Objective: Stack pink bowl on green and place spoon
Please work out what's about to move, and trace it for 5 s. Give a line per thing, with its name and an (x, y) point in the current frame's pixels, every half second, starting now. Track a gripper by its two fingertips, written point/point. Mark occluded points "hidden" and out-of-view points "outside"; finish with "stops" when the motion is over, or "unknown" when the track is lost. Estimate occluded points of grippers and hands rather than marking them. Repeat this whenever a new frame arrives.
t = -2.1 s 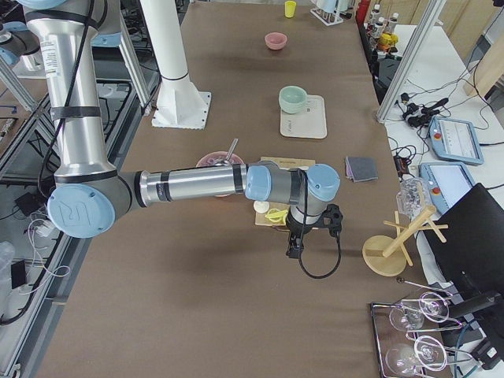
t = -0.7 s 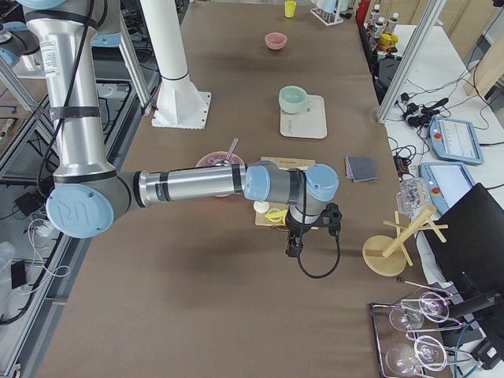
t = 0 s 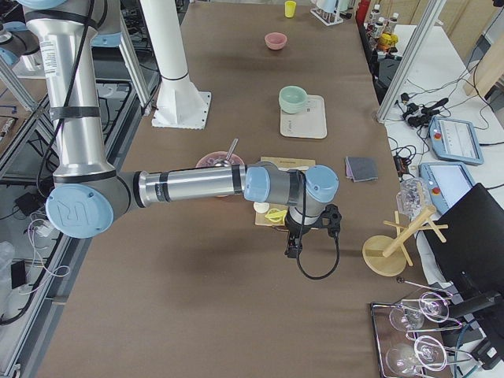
robot's left gripper: outside outside outside outside (296, 9)/(296, 15) (285, 26)/(285, 32) (276, 32)/(274, 37) (273, 35)/(272, 37) (271, 35)/(271, 36) (278, 35)/(278, 35) (285, 34)/(285, 34)
robot's right gripper: (288, 227)/(288, 253) (288, 226)/(289, 253) (288, 226)/(289, 253) (290, 225)/(291, 251) (290, 224)/(291, 250) (290, 220)/(291, 247) (290, 220)/(292, 246) (291, 218)/(292, 245) (297, 210)/(300, 236) (309, 190)/(314, 214) (312, 169)/(317, 190)

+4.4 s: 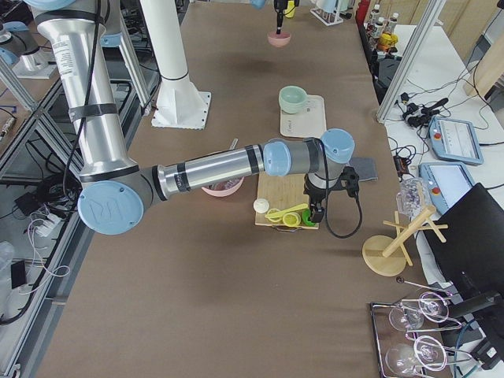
small pink bowl: (279, 39) (284, 38) (289, 38) (293, 38) (294, 38) (295, 38) (299, 38) (299, 49) (298, 68) (297, 86) (296, 88)
white spoon: hidden hidden hidden (288, 170) (288, 170) (289, 168) (292, 163) (295, 160) (299, 157) (303, 155) (303, 155)
robot's left gripper: (276, 35)/(276, 35) (284, 34)/(284, 34) (287, 34)/(287, 34) (289, 34)/(289, 34) (289, 34)/(289, 34) (289, 34)/(289, 34) (290, 34)/(290, 34) (297, 41)/(297, 41) (293, 67)/(293, 67) (290, 82)/(291, 82) (290, 84)/(290, 84)
robot's right gripper: (306, 196)/(310, 220) (312, 172)/(317, 194) (306, 160)/(312, 177) (298, 160)/(303, 176) (297, 165)/(300, 177) (298, 168)/(299, 172) (301, 164)/(302, 167) (307, 156)/(308, 159) (313, 154)/(313, 158) stops

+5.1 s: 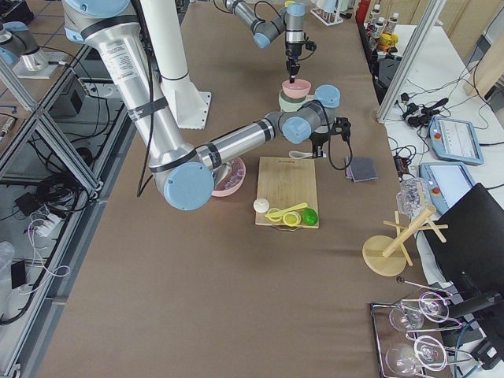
white spoon: (303, 155) (303, 154) (303, 154) (303, 134) (304, 109) (303, 90) (299, 94) stops
robot's left gripper: (290, 84)/(290, 84) (289, 84)/(290, 84) (288, 82)/(291, 84) (294, 65)/(301, 67) (302, 33)/(306, 35) (300, 25)/(302, 28) (300, 25)/(301, 29) (300, 26)/(301, 29) (299, 26)/(301, 29) (305, 13)/(306, 17) outside/(295, 5)
robot's right gripper: (314, 154)/(315, 157) (314, 154)/(315, 157) (315, 153)/(315, 157) (320, 131)/(320, 135) (315, 95)/(315, 98) (311, 89)/(311, 93) (308, 89)/(307, 92) (307, 87)/(306, 90) (308, 81)/(305, 94) (311, 90)/(310, 105) (311, 144)/(315, 160)

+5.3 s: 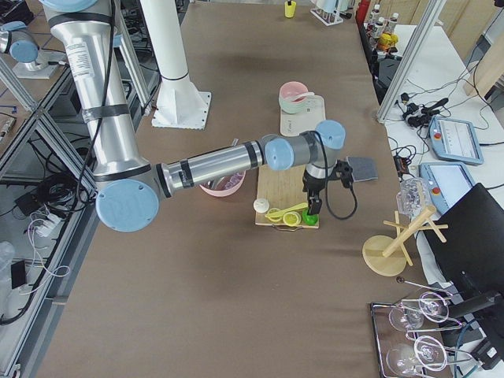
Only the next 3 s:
robot's right gripper: (306, 192)/(310, 213) (292, 226)/(295, 251) (289, 228)/(290, 255) (285, 225)/(285, 252) stops

